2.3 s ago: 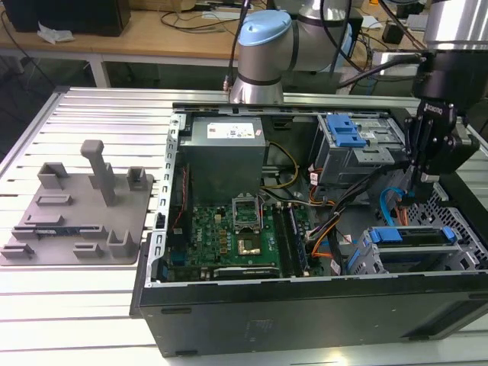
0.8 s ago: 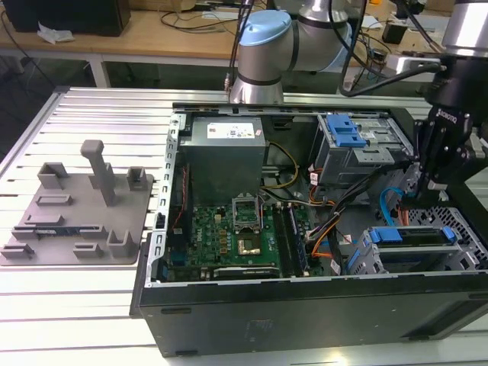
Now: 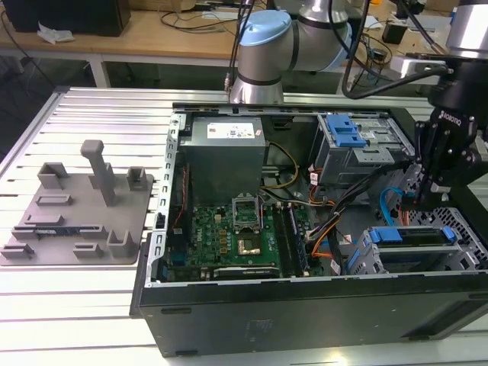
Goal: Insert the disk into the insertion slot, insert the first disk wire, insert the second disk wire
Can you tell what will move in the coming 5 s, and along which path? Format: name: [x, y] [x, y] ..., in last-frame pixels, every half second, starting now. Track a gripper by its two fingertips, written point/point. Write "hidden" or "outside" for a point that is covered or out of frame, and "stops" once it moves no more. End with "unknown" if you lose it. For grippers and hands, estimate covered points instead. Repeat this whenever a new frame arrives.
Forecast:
gripper: [429, 201]/[432, 204] [431, 205]/[433, 207] [435, 212]/[437, 215] [434, 213]/[437, 216] [433, 211]/[435, 215] [431, 210]/[434, 213] [432, 209]/[434, 213] [432, 210]/[435, 213] [433, 211]/[435, 214] [434, 213]/[436, 217] [435, 216]/[438, 219]

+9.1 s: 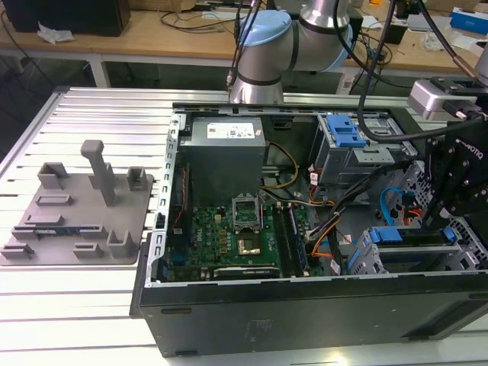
gripper: [435, 220]/[438, 224] [435, 221]/[438, 224] [434, 221]/[437, 225] [434, 222]/[436, 226] [433, 223]/[436, 227] [433, 226]/[436, 230] [432, 220]/[440, 232] [442, 207]/[451, 218] [448, 201]/[458, 212] stops

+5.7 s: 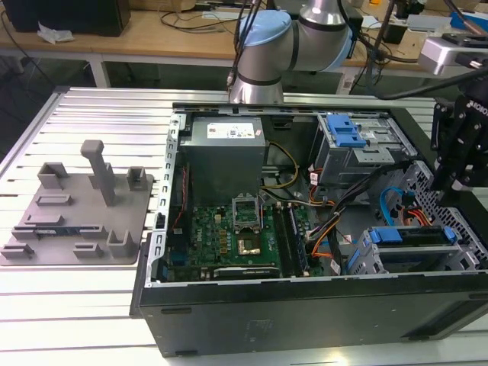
gripper: [442, 190]/[451, 201] [433, 186]/[442, 196] [422, 187]/[431, 197] [415, 188]/[422, 198] [413, 189]/[420, 199] [412, 190]/[419, 200] [411, 190]/[418, 200] [408, 191]/[415, 201] [407, 191]/[414, 201] [407, 192]/[415, 202] [410, 196]/[412, 199]

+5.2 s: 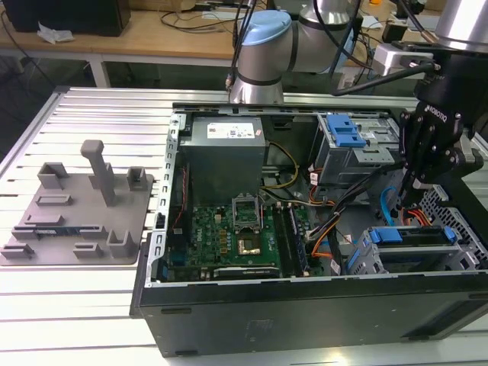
blue SATA data cable: [391, 202] [391, 202] [391, 202] [392, 203] [393, 204] [394, 205] [396, 206] [399, 207] stops
gripper: [410, 196]/[412, 199] [410, 196]/[412, 199] [410, 196]/[412, 199] [411, 200]/[413, 203] [412, 202]/[414, 206] [416, 204]/[418, 208] [421, 209]/[424, 213] [423, 212]/[425, 216] [423, 214]/[426, 218] stops

